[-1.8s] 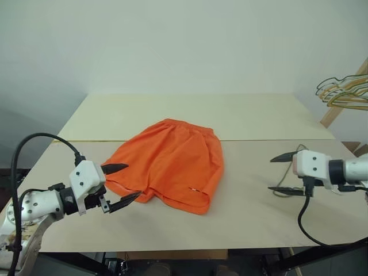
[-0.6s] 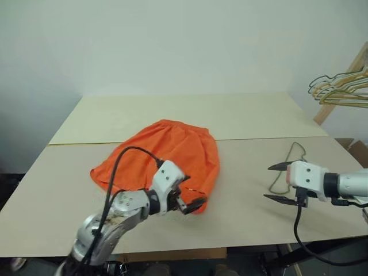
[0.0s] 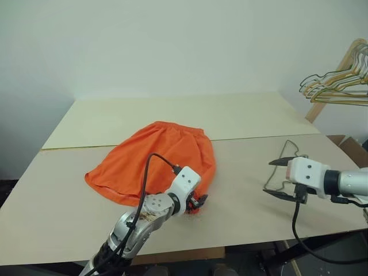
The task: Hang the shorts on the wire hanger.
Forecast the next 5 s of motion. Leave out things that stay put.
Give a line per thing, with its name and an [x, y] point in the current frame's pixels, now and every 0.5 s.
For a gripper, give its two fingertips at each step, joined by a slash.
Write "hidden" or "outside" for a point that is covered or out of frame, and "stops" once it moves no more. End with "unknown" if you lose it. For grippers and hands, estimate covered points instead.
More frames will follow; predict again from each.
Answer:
orange shorts: [158, 167] [156, 167] [147, 172] [139, 176] [145, 176] [155, 176] [164, 175] [164, 188] [166, 198] [164, 200] [161, 202]
left gripper: [198, 189]/[208, 195] [198, 190]/[200, 192] [162, 203]/[169, 206] [127, 214]/[140, 219] [127, 212]/[138, 217] [127, 209]/[136, 214] [128, 206]/[135, 211] [111, 233]/[117, 241] [112, 248]/[110, 271] [123, 218]/[124, 246] [135, 188]/[138, 221]
right gripper: [268, 164]/[263, 190] [265, 161]/[260, 187] [236, 157]/[236, 179] [208, 152]/[212, 172] [210, 158]/[214, 173] [223, 168]/[225, 178] [236, 179]/[236, 182] [234, 200]/[236, 205] [241, 204]/[246, 212] [250, 179]/[261, 186] [258, 154]/[276, 159]

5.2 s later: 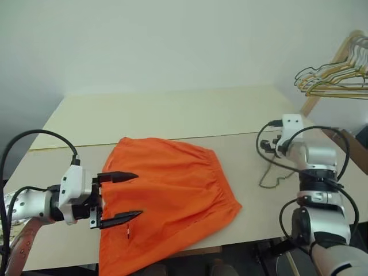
orange shorts: [160, 202] [158, 203] [156, 204] [154, 206] [159, 204] stops
green wire hanger: [283, 166] [279, 163] [274, 161] [269, 160] [240, 109] [190, 99] [183, 103] [177, 108] [148, 99] [152, 95] [159, 99]
left gripper: [139, 176]/[143, 212] [142, 178]/[147, 214] [146, 179]/[151, 215] [148, 179]/[154, 216] [143, 138]/[159, 155] [147, 102]/[163, 101] [152, 102]/[162, 102] [157, 102]/[160, 103] [122, 91]/[125, 93] [114, 86]/[116, 88] [121, 89]/[124, 91]
right gripper: [262, 144]/[282, 149] [259, 150]/[274, 151] [256, 154]/[266, 153] [256, 155]/[259, 155] [235, 128]/[238, 126] [190, 126]/[193, 125] [185, 133]/[189, 129] [180, 139]/[185, 132] [205, 155]/[210, 144] [205, 158]/[204, 151] [193, 165]/[191, 156]

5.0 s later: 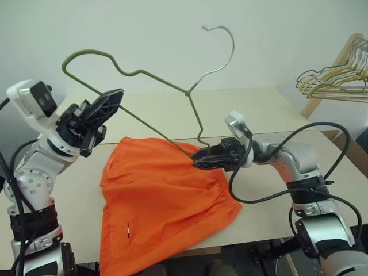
orange shorts: [160, 202] [160, 202] [162, 201] [159, 203] [158, 204] [160, 203] [162, 202] [164, 200] [165, 199] [165, 194] [163, 194]
green wire hanger: [159, 99] [162, 102] [200, 107] [262, 160] [273, 187] [262, 186] [241, 177] [228, 170] [218, 161] [210, 147] [199, 148]
left gripper: [121, 89]/[124, 91] [127, 91]/[129, 93] [139, 135]/[147, 148] [156, 173]/[158, 202] [162, 187]/[159, 220] [160, 192]/[159, 225] [160, 189]/[159, 221] [158, 191]/[159, 222] [155, 181]/[159, 212] [148, 128]/[158, 156] [162, 117]/[164, 144]
right gripper: [193, 165]/[191, 156] [191, 163]/[191, 160] [213, 162]/[213, 160] [275, 203]/[275, 201] [294, 225]/[294, 223] [285, 223]/[285, 220] [265, 211]/[265, 209] [251, 202]/[251, 199] [239, 190]/[239, 188] [233, 176]/[233, 174] [228, 172]/[229, 170]

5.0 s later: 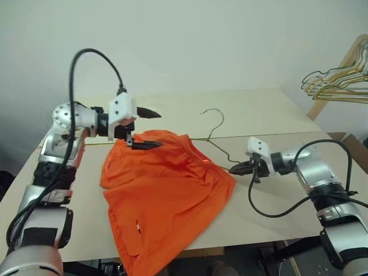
orange shorts: [163, 194] [159, 194] [158, 195] [154, 196] [150, 197] [145, 195] [142, 195] [141, 193] [155, 190] [166, 190] [176, 175]
green wire hanger: [199, 148] [194, 148] [191, 151] [186, 149] [180, 146] [174, 142] [172, 139] [168, 138] [164, 143] [165, 149] [171, 139]
left gripper: [162, 117]/[164, 144] [174, 127]/[171, 147] [175, 140]/[173, 154] [169, 139]/[168, 151] [160, 138]/[162, 145] [154, 135]/[156, 141] [151, 133]/[154, 139] [147, 132]/[150, 139] [143, 137]/[145, 143] [143, 146]/[145, 152] [149, 138]/[152, 144]
right gripper: [228, 172]/[229, 170] [224, 168]/[224, 167] [224, 168]/[225, 166] [228, 165]/[230, 156] [232, 161]/[238, 143] [230, 165]/[235, 154] [212, 171]/[214, 166] [206, 171]/[207, 169] [218, 165]/[219, 164] [221, 154]/[222, 152] [211, 136]/[212, 133]

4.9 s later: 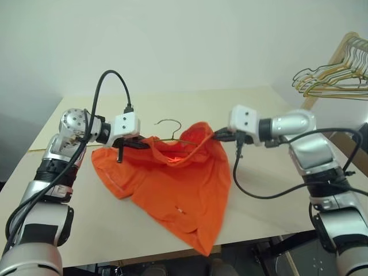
orange shorts: [174, 179] [182, 156] [182, 158] [187, 163] [191, 166] [200, 155] [210, 154] [236, 156] [267, 156] [298, 150] [313, 143]
green wire hanger: [170, 142] [176, 125] [176, 132] [181, 132] [182, 131] [202, 102] [217, 98] [258, 106] [312, 116] [348, 110] hidden
left gripper: [148, 141]/[151, 147] [153, 125]/[156, 130] [153, 132]/[156, 138] [158, 132]/[160, 138] [158, 131]/[161, 137] [138, 87]/[146, 110] [147, 100]/[154, 125] [160, 103]/[173, 128] [174, 95]/[186, 119] [184, 97]/[197, 120] [188, 103]/[201, 126]
right gripper: [210, 137]/[212, 135] [212, 131]/[213, 126] [208, 134]/[208, 125] [209, 137]/[212, 126] [212, 139]/[215, 132] [231, 118]/[233, 114] [240, 117]/[241, 114] [269, 129]/[270, 126] [311, 129]/[312, 126] [342, 117]/[344, 114] outside

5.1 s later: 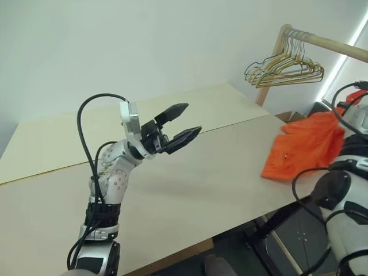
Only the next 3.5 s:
orange shorts: [315, 142] [320, 147] [325, 154] [325, 154] [328, 161] [328, 163] [328, 165] [333, 170]
left gripper: [189, 104]/[202, 127] [188, 106]/[202, 130] [187, 109]/[202, 132] [191, 114]/[204, 140] [188, 112]/[201, 137] [187, 111]/[200, 137] [178, 115]/[193, 140] [145, 131]/[162, 152]

